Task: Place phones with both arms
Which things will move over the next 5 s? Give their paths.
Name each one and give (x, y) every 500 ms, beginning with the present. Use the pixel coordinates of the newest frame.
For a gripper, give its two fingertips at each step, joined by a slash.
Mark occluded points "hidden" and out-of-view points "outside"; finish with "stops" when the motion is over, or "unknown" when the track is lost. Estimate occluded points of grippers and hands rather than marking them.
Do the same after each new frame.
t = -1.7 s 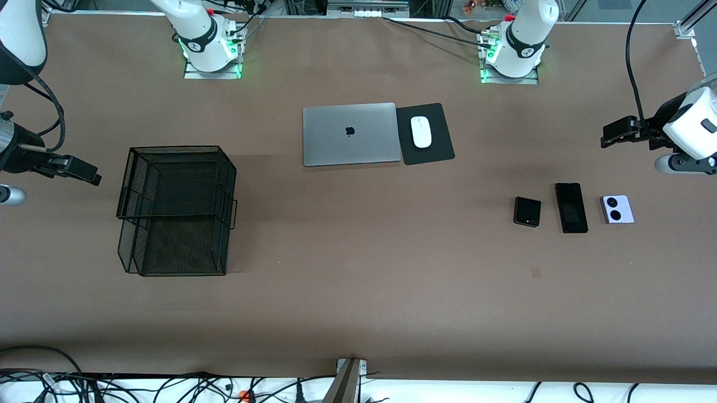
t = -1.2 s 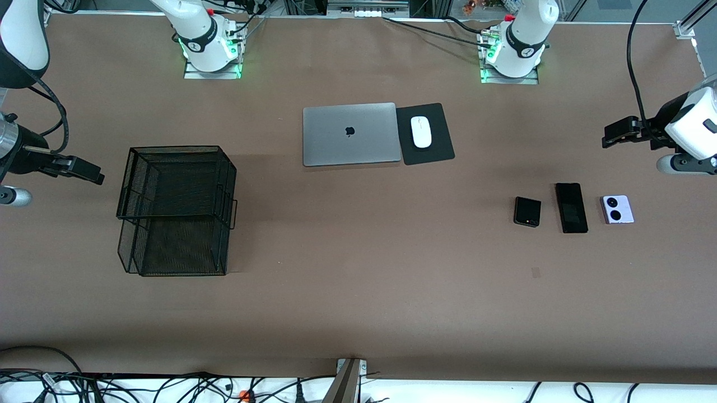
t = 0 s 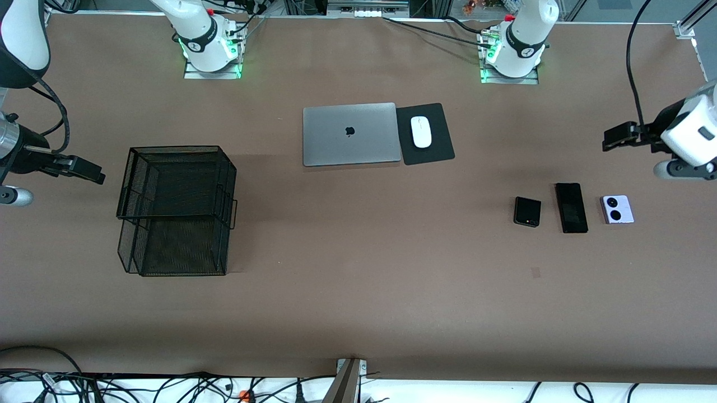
small black folded phone: (527, 212) (527, 212) (527, 212) (527, 212) (527, 212) (527, 212) (527, 212) (527, 212) (527, 212) (526, 212) (512, 218)
robot's left gripper: (604, 147)/(649, 148) (572, 195)/(611, 196) (537, 218)/(571, 222) (522, 219)/(553, 228) (513, 209)/(542, 218) (515, 206)/(543, 215) (518, 209)/(547, 217) (514, 210)/(543, 216) (511, 210)/(539, 216) (513, 211)/(536, 216) (501, 217)/(525, 219)

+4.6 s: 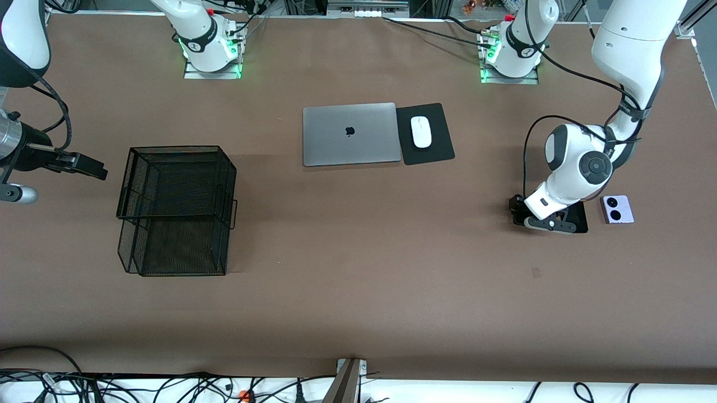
small black folded phone: (525, 212) (510, 219) (466, 223) hidden hidden (354, 217) stops
robot's left gripper: (513, 212)/(536, 216) (499, 218)/(523, 221) (457, 225)/(481, 224) (393, 221)/(418, 219) (364, 223)/(388, 221) (341, 216)/(365, 216) (337, 215)/(366, 214) (357, 215)/(388, 213) (409, 213)/(441, 215) (471, 213)/(505, 219) (525, 217)/(560, 222)
robot's right gripper: (64, 169)/(103, 176) (63, 169)/(103, 176) (63, 169)/(103, 176) (63, 169)/(103, 176) (63, 169)/(103, 176) (63, 169)/(103, 176) (63, 169)/(103, 176) (64, 169)/(104, 176) (121, 171)/(161, 175) (237, 198)/(273, 200) (315, 211)/(346, 214)

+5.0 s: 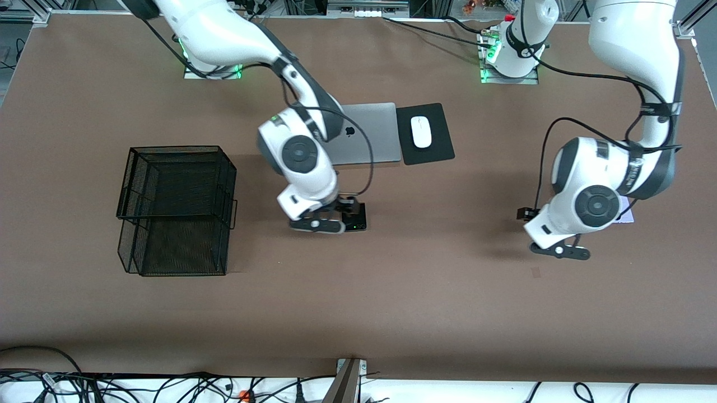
small black folded phone: (354, 217) (354, 217) (354, 217) (354, 217) (353, 218) (351, 221) (310, 225) hidden (140, 187) (146, 180) (150, 181)
long black smartphone: hidden (571, 208) (571, 208) (571, 208) (571, 208) (571, 208) (571, 208) (571, 208) (570, 208) (558, 210) (520, 216)
robot's left gripper: (525, 217)/(560, 222) (549, 220)/(582, 220) (562, 214)/(593, 212) (563, 210)/(593, 209) (562, 208)/(591, 208) (557, 208)/(585, 208) (555, 209)/(583, 209) (558, 209)/(581, 210) (558, 210)/(580, 210) (545, 211)/(567, 209) (510, 220)/(533, 215)
robot's right gripper: (315, 211)/(346, 214) (331, 214)/(360, 214) (335, 212)/(364, 211) (338, 214)/(366, 212) (339, 215)/(367, 212) (342, 216)/(366, 214) (297, 219)/(324, 221) (196, 203)/(229, 204) (127, 183)/(160, 183) (133, 178)/(161, 178) (137, 176)/(165, 176)

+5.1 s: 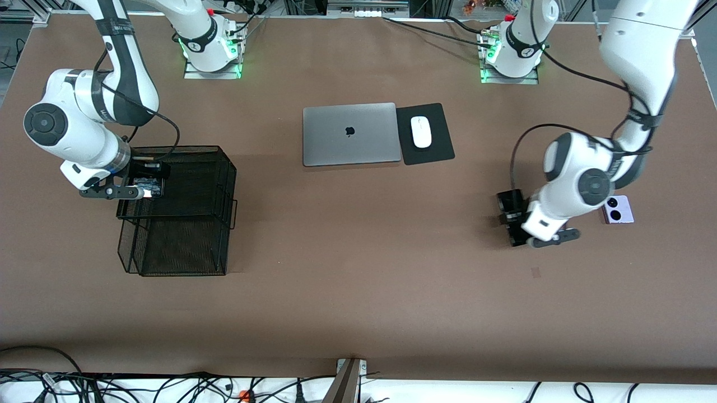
long black smartphone: (514, 217) (468, 220) (411, 219) (378, 220) (367, 221) (369, 221) stops
robot's left gripper: (502, 221)/(525, 216) (455, 224)/(479, 219) (394, 219)/(418, 216) (363, 226)/(387, 224) (352, 223)/(376, 221) (353, 225)/(380, 221) (366, 225)/(396, 220) (408, 227)/(439, 223) (466, 226)/(499, 230) (534, 222)/(569, 228) (585, 218)/(621, 222)
robot's right gripper: (137, 176)/(165, 177) (135, 178)/(165, 179) (129, 181)/(162, 182) (120, 186)/(155, 188) (115, 189)/(151, 191) (116, 189)/(152, 191) (117, 190)/(153, 191) (135, 196)/(173, 194) (235, 214)/(272, 212) (318, 225)/(351, 222) (351, 220)/(380, 213)

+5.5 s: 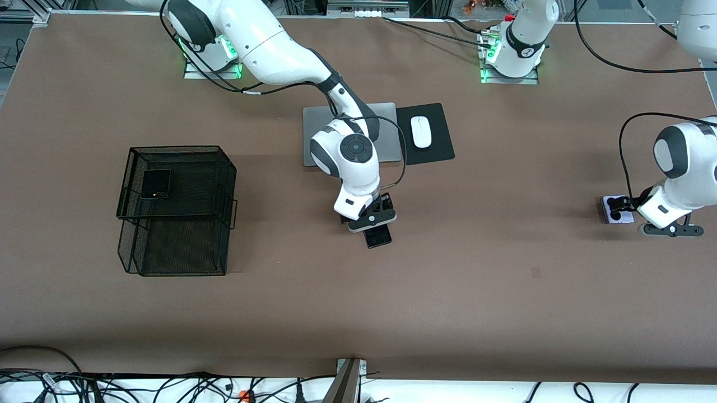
long black smartphone: (373, 221) (373, 221) (373, 221) (373, 222) (349, 229) (275, 228) (179, 197) (174, 174) (185, 174) (192, 179) (195, 182)
lavender folded phone: (617, 209) (617, 209) (617, 209) (617, 209) (617, 209) (617, 209) (617, 209) (617, 209) (617, 211) (606, 218) (571, 225)
robot's left gripper: (613, 210)/(647, 211) (610, 204)/(641, 203) (605, 205)/(634, 206) (600, 207)/(629, 208) (603, 209)/(632, 209) (604, 209)/(633, 209) (603, 209)/(631, 209) (603, 211)/(628, 211) (603, 212)/(628, 211) (595, 220)/(619, 218) (555, 228)/(580, 223)
robot's right gripper: (353, 224)/(381, 216) (355, 223)/(383, 214) (356, 221)/(384, 213) (358, 222)/(384, 215) (347, 229)/(371, 223) (235, 231)/(267, 229) (155, 195)/(187, 197) (164, 167)/(191, 170) (174, 170)/(201, 173) (181, 176)/(207, 179) (183, 178)/(209, 182)

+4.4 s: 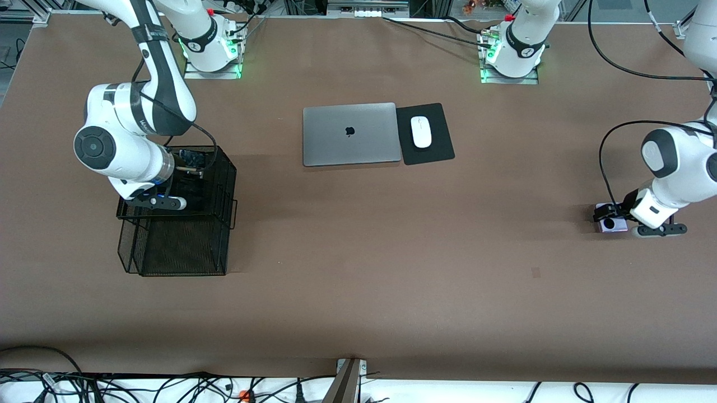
lavender folded phone: (612, 217) (577, 224) (525, 226) (474, 225) (425, 225) hidden hidden hidden (365, 232) stops
robot's left gripper: (596, 219)/(620, 218) (565, 227)/(590, 223) (508, 229)/(534, 223) (461, 228)/(487, 221) (399, 224)/(425, 219) (357, 219)/(383, 219) (353, 222)/(378, 223) (352, 229)/(377, 228) (348, 231)/(377, 229) (364, 236)/(395, 232) (428, 238)/(462, 232)
robot's right gripper: (179, 175)/(205, 178) (184, 178)/(209, 182) (178, 181)/(209, 184) (154, 184)/(188, 189) (137, 187)/(173, 193) (138, 188)/(173, 194) (138, 188)/(173, 194) (138, 188)/(173, 194) (138, 188)/(173, 194) (138, 188)/(173, 194) (166, 193)/(201, 198)

